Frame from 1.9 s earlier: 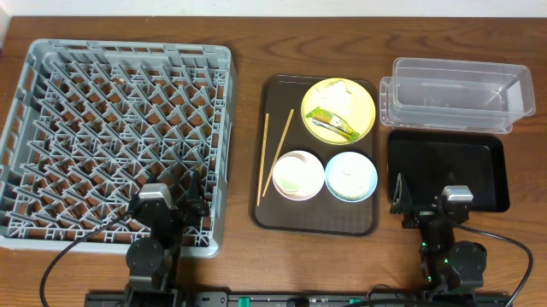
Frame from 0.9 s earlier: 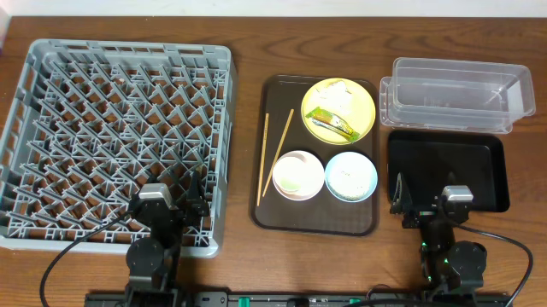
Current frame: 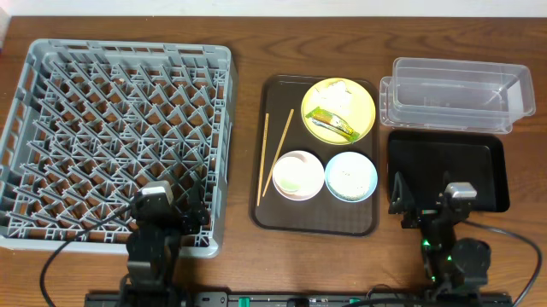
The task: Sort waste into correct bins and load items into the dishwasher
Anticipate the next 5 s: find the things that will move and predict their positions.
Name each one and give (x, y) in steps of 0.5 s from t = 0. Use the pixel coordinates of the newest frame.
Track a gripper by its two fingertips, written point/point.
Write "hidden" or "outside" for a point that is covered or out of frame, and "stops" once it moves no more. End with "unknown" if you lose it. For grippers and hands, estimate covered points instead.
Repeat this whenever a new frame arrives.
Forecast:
left gripper: (154, 177)/(196, 177) (133, 173)/(193, 170) (111, 172)/(194, 165) stops
right gripper: (397, 172)/(448, 172) (390, 144)/(421, 153) (365, 112)/(374, 134) (337, 101)/(345, 127) (321, 104)/(323, 129) (331, 96)/(333, 117) (358, 84)/(359, 101) (372, 59)/(374, 78) (337, 32)/(343, 59) (319, 68)/(336, 81) (325, 93)/(346, 94)

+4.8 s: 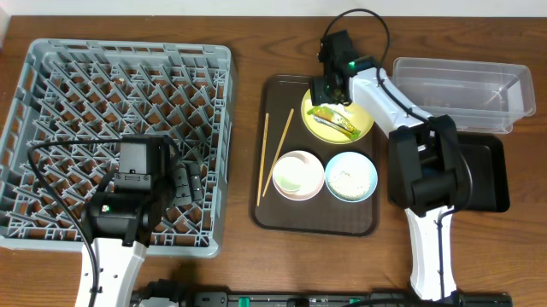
crumpled white napkin: (336, 94) hidden (446, 88) (430, 100) (429, 101) (429, 101) (429, 101) (429, 99) (427, 96) (426, 94) (425, 91)
green and yellow snack wrapper: (333, 122) (333, 122) (333, 122) (333, 122) (333, 122) (333, 122) (407, 91) (439, 88) (444, 93) (448, 91) (453, 90)
right gripper: (317, 101)/(344, 101) (337, 82)/(350, 84) (434, 75)/(443, 80) (402, 54)/(407, 72) (325, 98)/(337, 115) (327, 117)/(338, 130) (401, 85)/(410, 91) (430, 74)/(449, 97) (405, 102)/(428, 128) (363, 147)/(381, 157) (321, 193)/(334, 185)

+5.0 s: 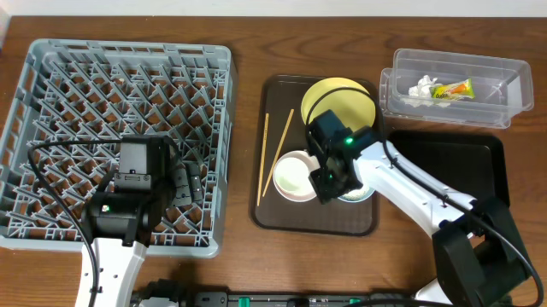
light blue bowl: (350, 177) (351, 177) (351, 177) (356, 178) (370, 168) (384, 158) (406, 152) (420, 148) (434, 144) (454, 143) (467, 146)
white cup: (291, 174) (303, 217) (307, 202) stops
pale pink bowl: (298, 177) (287, 208) (290, 209) (291, 210) (293, 211) stops
rice and food scraps: (350, 177) hidden hidden hidden hidden (386, 158) (410, 159) (426, 162) (433, 166) (438, 168) (448, 168)
right gripper: (321, 193)/(334, 185) (325, 199)/(338, 189) (325, 199)/(338, 189) (329, 200)/(338, 193) (344, 182)/(354, 176) (359, 164)/(369, 160) (392, 147)/(400, 149) (417, 138)/(422, 144) (440, 135)/(443, 141) (463, 134)/(465, 141) (478, 138)/(479, 145)

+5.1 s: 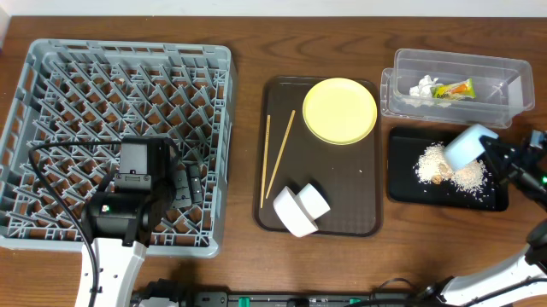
light blue bowl: (469, 147) (444, 143) (415, 139) (391, 130) (370, 118) (349, 106) (344, 107) stops
right gripper: (480, 138)/(480, 146) (456, 131)/(457, 138) (426, 126)/(428, 133) (394, 124)/(399, 128) (363, 122)/(370, 123) (332, 121)/(341, 118) (323, 129)/(338, 133) (329, 170)/(350, 170) (322, 195)/(338, 195) (313, 203)/(322, 201) (306, 206)/(313, 201)

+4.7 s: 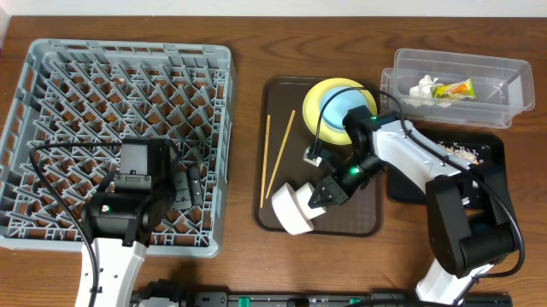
white cup: (308, 202) (305, 202) (310, 160) (309, 120) (295, 95) (299, 93) (302, 93) (301, 93) (300, 93) (298, 94) (296, 96)
pale pink bowl: (291, 209) (288, 209) (293, 200) (297, 194) stops
left gripper: (111, 172)/(194, 167) (111, 172)/(194, 167) (175, 160)/(207, 165) (239, 134)/(229, 148) (278, 97)/(270, 107) (287, 98)/(280, 106) (293, 97)/(285, 105) (300, 93)/(292, 101) (305, 93)/(297, 100) stops
right gripper: (309, 206)/(315, 201) (304, 207)/(310, 201) (313, 164)/(319, 162) (318, 125)/(324, 125) (308, 104)/(314, 105) (312, 99)/(318, 102) (314, 97)/(320, 101) (313, 97)/(320, 101) (313, 97)/(320, 101) (310, 99)/(317, 102) (307, 101)/(314, 103)

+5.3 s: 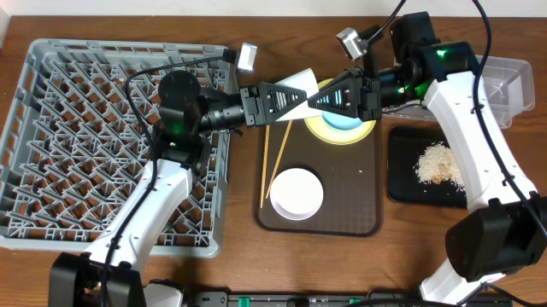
white cup: (296, 96) (300, 106) (257, 103) (180, 88) (153, 109) (139, 140) (134, 163) (144, 174) (146, 175) (147, 175) hidden
left gripper: (308, 95)/(299, 101) (310, 106)/(303, 111) (264, 103)/(259, 110) (186, 86)/(181, 98) (161, 107)/(152, 120) (150, 136)/(134, 151) (148, 157)/(126, 172) (160, 165)/(130, 180) (162, 160)/(123, 181) (193, 150)/(166, 170) (241, 142)/(238, 157)
right gripper: (307, 101)/(314, 103) (321, 105)/(329, 111) (350, 114)/(358, 120) (383, 126)/(394, 130) (390, 129)/(402, 132) (390, 129)/(402, 132) (390, 129)/(402, 132) (390, 129)/(402, 132) (390, 129)/(402, 133) (404, 131)/(419, 134) (425, 134)/(444, 136)

